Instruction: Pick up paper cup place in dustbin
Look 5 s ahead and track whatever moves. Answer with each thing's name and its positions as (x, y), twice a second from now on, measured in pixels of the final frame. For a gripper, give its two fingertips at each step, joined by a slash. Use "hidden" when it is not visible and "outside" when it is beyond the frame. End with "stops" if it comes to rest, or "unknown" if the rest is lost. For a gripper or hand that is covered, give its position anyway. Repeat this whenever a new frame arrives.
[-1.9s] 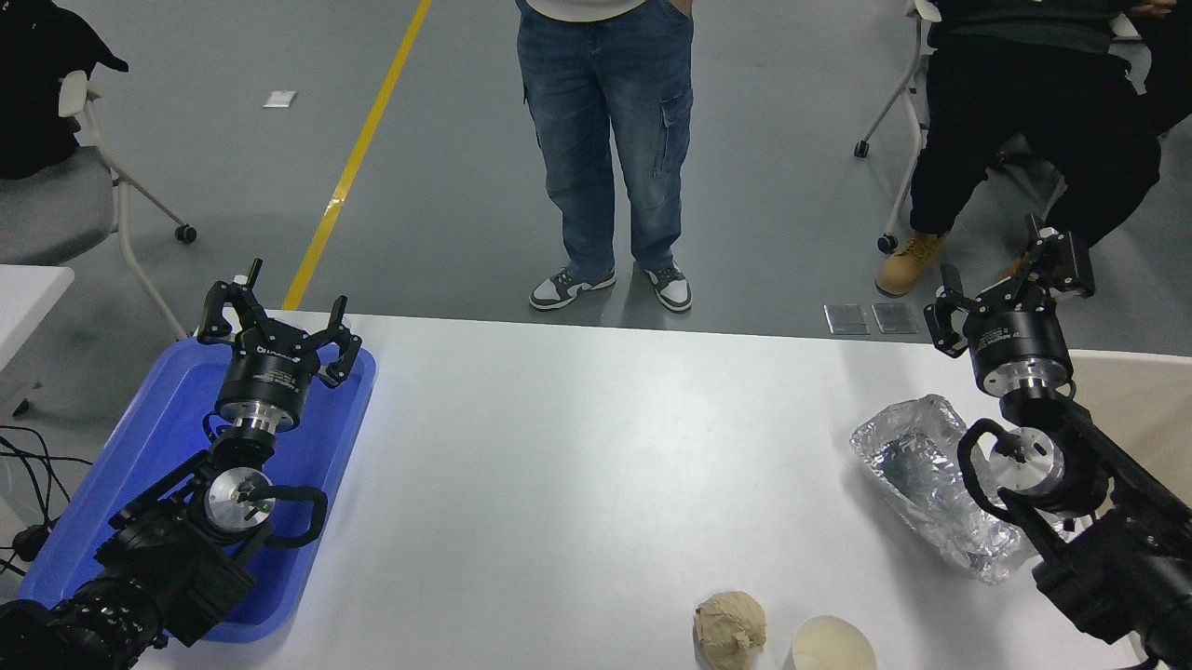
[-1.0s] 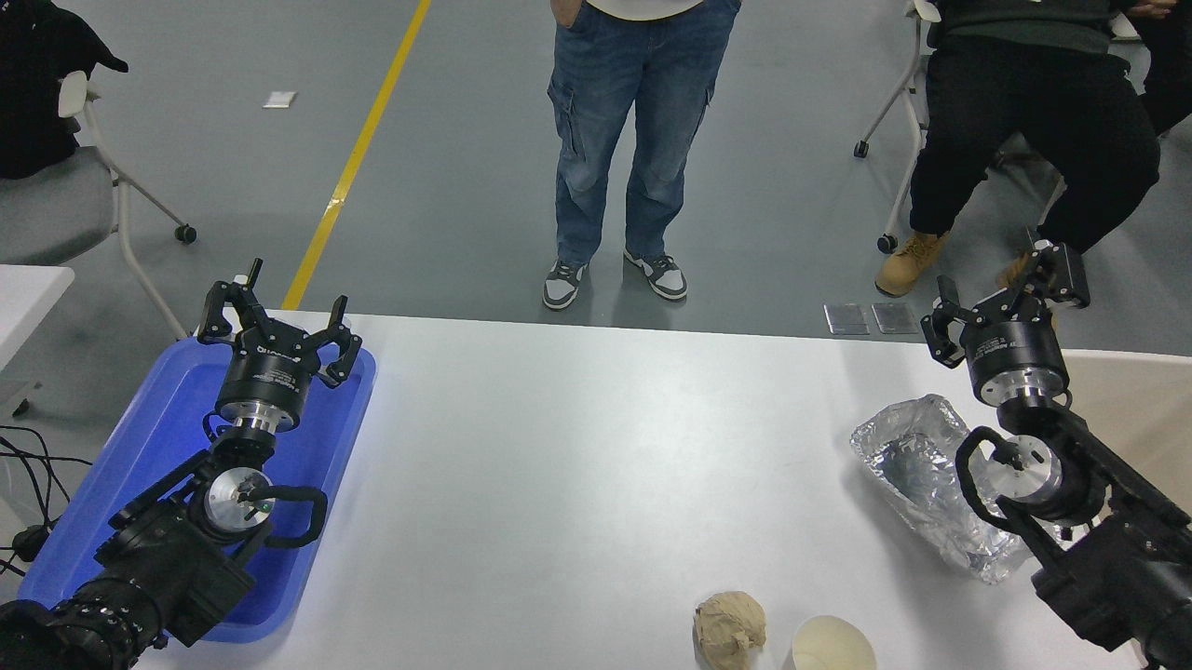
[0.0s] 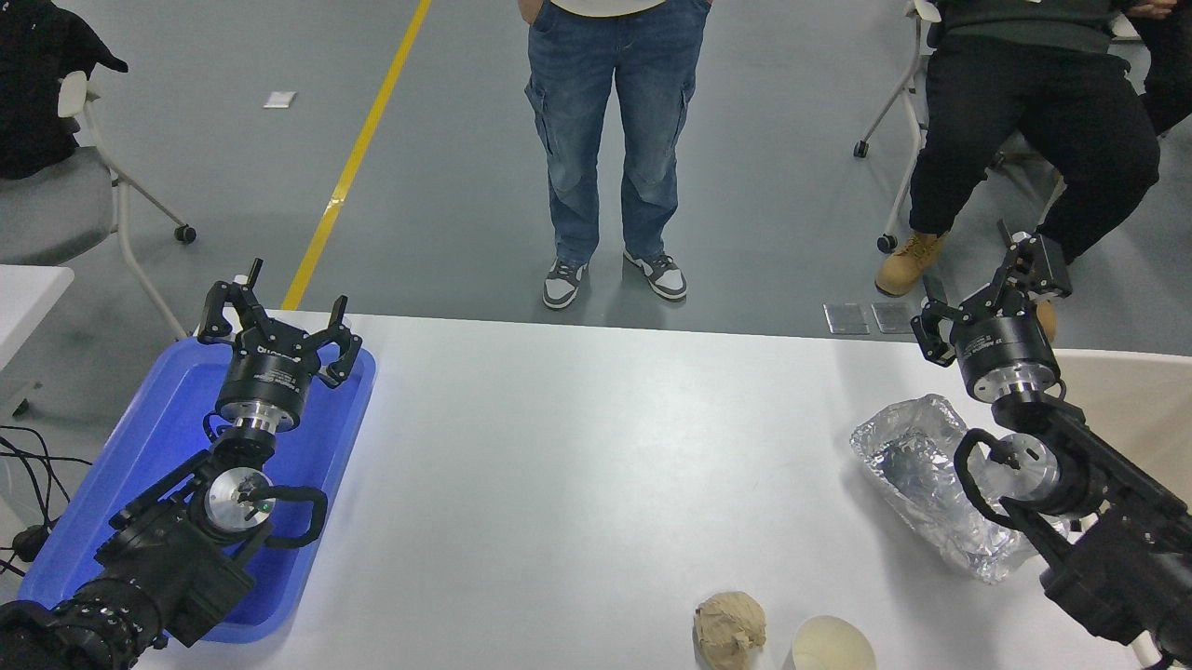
white paper cup: (829, 661) (829, 661) (829, 661) (829, 661) (829, 661) (829, 661) (829, 661) (829, 661) (829, 661) (826, 660) (859, 650)
robot's right gripper: (992, 221)/(923, 272) (994, 206)/(946, 269) (992, 201)/(1001, 263) (985, 265)/(1045, 302) (959, 374)/(1037, 391) (939, 473)/(1019, 472) (894, 546)/(969, 540) (870, 634)/(942, 628) (852, 668)/(920, 662) outside (892, 666)/(892, 666)

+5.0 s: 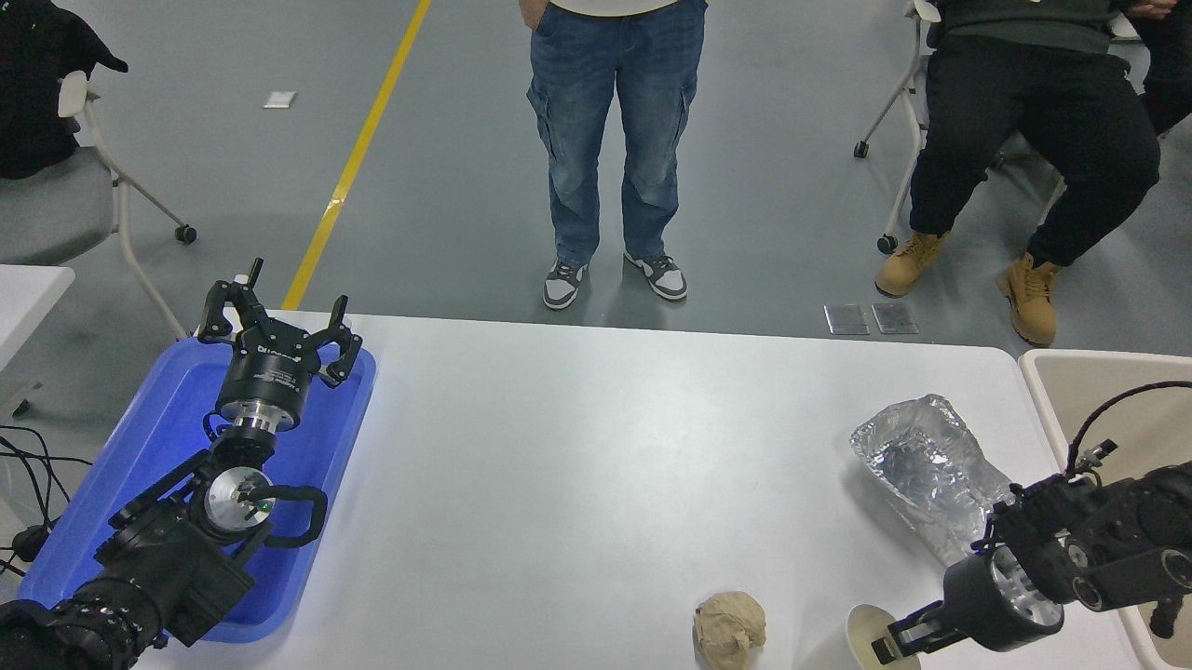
white paper cup: (859, 651) (873, 596) (880, 448) (902, 360) (935, 287) (1113, 222) hidden hidden (1188, 479) hidden hidden
robot's right gripper: (892, 666)/(892, 666) (907, 619)/(907, 619) (911, 482)/(911, 482) (936, 375)/(936, 375) (972, 307)/(972, 307) (1127, 247)/(1127, 247) outside outside outside outside outside

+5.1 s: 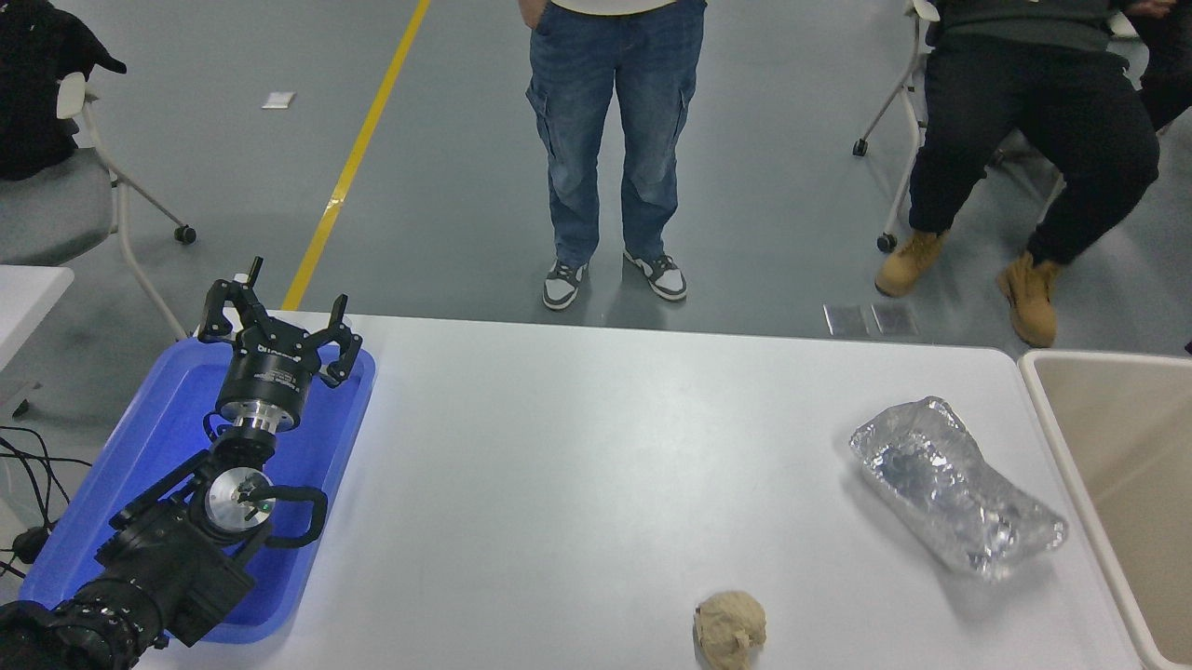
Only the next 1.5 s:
robot's right gripper: outside (1095, 228)/(1171, 266) (977, 246)/(1058, 273) (933, 354)/(1021, 369)

